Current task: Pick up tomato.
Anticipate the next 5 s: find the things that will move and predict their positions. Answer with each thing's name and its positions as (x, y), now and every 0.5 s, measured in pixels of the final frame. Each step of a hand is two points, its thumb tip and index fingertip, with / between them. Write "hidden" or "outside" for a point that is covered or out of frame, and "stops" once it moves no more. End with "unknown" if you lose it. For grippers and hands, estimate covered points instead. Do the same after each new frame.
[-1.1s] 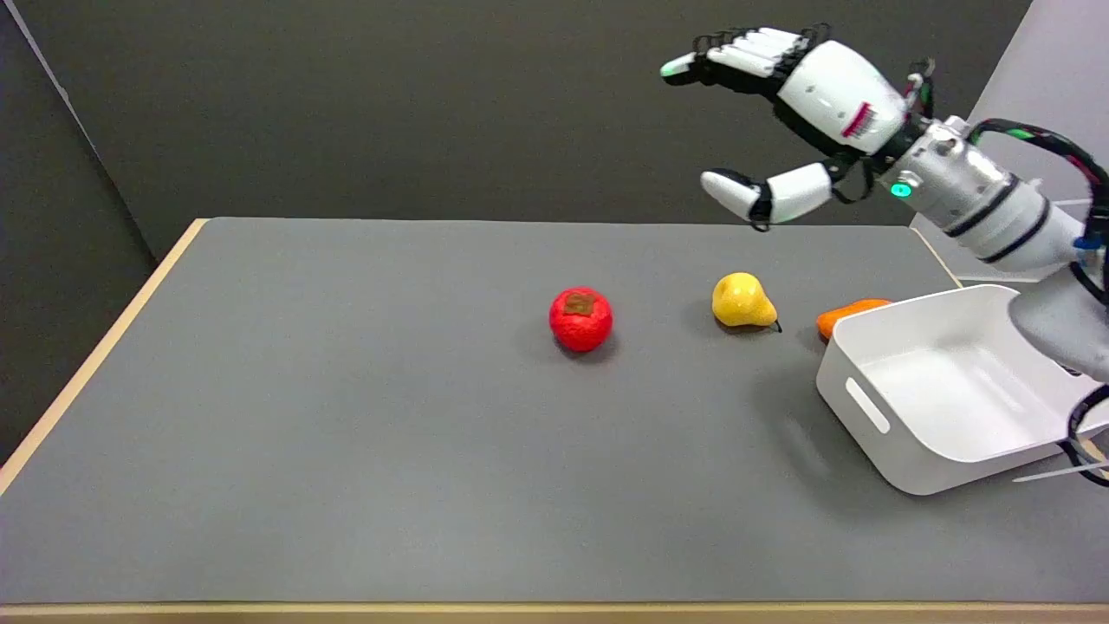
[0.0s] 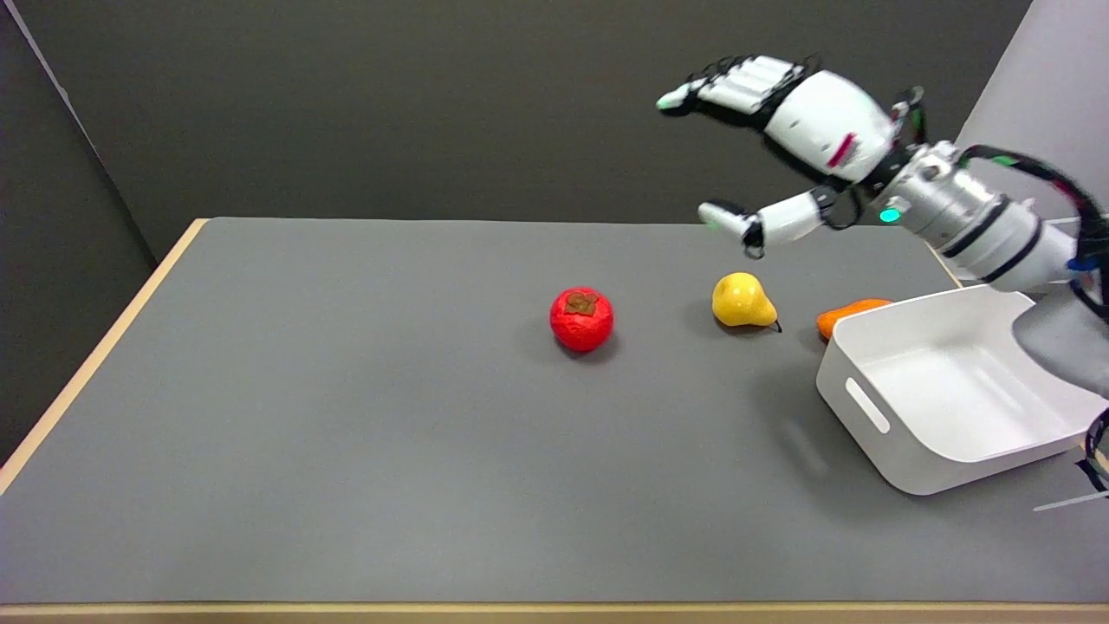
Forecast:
white five-fingered robot hand: (700, 211)/(659, 104) (634, 272)/(586, 140) (593, 302)/(535, 180) (574, 318)/(527, 211) (568, 337)/(529, 241) (562, 348)/(525, 259) (567, 348)/(525, 270) (577, 347)/(529, 281) (585, 347)/(538, 292) (590, 355)/(557, 304) (583, 354)/(562, 284)

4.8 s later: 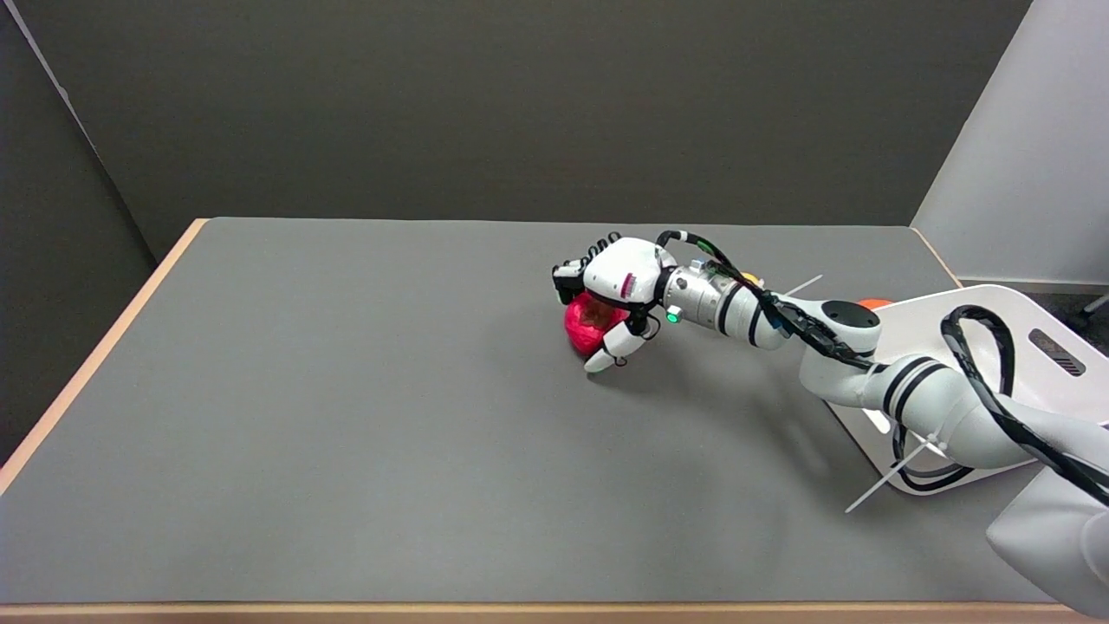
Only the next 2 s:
red tomato: (594, 322) (586, 284) (631, 198) (766, 181) (875, 168)
white five-fingered robot hand: (587, 367)/(567, 302) (577, 333)/(556, 258) (610, 248)/(601, 165) (729, 226)/(749, 143) (825, 208)/(866, 127)

